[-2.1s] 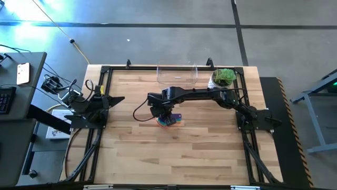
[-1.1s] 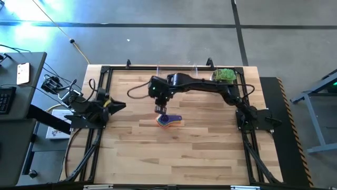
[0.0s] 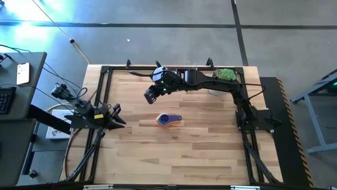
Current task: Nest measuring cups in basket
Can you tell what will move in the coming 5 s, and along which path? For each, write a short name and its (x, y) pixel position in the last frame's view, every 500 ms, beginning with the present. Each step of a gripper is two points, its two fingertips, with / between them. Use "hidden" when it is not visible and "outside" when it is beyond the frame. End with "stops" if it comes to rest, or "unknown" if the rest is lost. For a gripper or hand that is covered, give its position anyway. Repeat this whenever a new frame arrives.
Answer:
robot's right gripper: (147, 91)/(149, 90) (151, 96)/(153, 94) (177, 96)/(178, 93) (186, 101)/(186, 99) (181, 106)/(181, 104) (177, 109)/(177, 104) (173, 118)/(173, 106) (171, 125)/(171, 113) (171, 125)/(170, 114) (171, 125)/(171, 115) (169, 122)/(169, 113)

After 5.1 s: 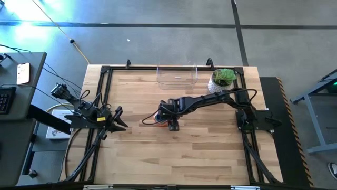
nested colorful measuring cups: (166, 118) (163, 117) (161, 116) (160, 116) (160, 116) (160, 113) (159, 110) (159, 107) (160, 105) (161, 104) (162, 101)
robot's right gripper: (169, 122)/(169, 114) (168, 119)/(169, 115) (167, 119)/(168, 113) (166, 121)/(167, 114) (165, 121)/(166, 112) (165, 120)/(166, 115) (165, 118)/(166, 114) (164, 112)/(166, 108) (164, 111)/(166, 108) (166, 111)/(167, 108) (166, 109)/(168, 105)

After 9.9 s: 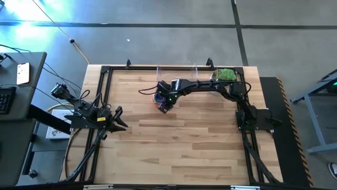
nested colorful measuring cups: (162, 99) (161, 99) (161, 99) (161, 99) (160, 98) (159, 96) (156, 94) (158, 84) (167, 69) (173, 69) (173, 71)
robot's right gripper: (164, 108)/(168, 103) (164, 107)/(168, 103) (165, 107)/(167, 105) (165, 108)/(167, 105) (164, 106)/(166, 104) (163, 105)/(163, 104) (160, 104)/(160, 104) (159, 95)/(159, 95) (169, 78)/(169, 78) (178, 79)/(178, 78) (173, 80)/(173, 80)

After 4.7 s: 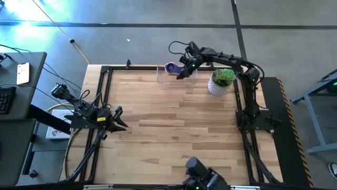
robot's right gripper: (177, 79)/(177, 79) (172, 82)/(172, 81) (172, 82)/(172, 82) (171, 81)/(173, 81) (171, 82)/(174, 82) (176, 80)/(180, 79) (180, 76)/(185, 74) (180, 71)/(183, 67) (192, 74)/(195, 68) (212, 84)/(214, 78) (215, 91)/(218, 84)

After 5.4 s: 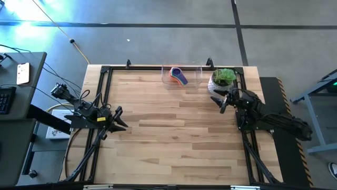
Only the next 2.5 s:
robot's left gripper: (127, 127)/(126, 130) (127, 127)/(126, 130) (127, 127)/(126, 130) (85, 154)/(81, 153) (71, 150)/(68, 148) (71, 150)/(68, 148)

